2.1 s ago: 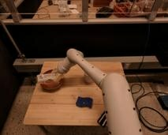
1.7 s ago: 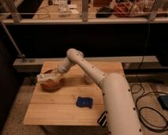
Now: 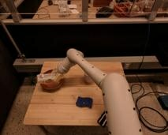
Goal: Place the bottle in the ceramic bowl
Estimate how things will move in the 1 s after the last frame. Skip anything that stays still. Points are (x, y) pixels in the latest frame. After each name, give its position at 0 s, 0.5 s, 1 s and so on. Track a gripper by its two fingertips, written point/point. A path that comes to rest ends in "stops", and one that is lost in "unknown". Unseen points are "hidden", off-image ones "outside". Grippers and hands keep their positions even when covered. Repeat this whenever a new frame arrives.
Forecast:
robot's right gripper: (54, 80)/(52, 76) (54, 80)/(52, 75) (55, 84)/(52, 71)

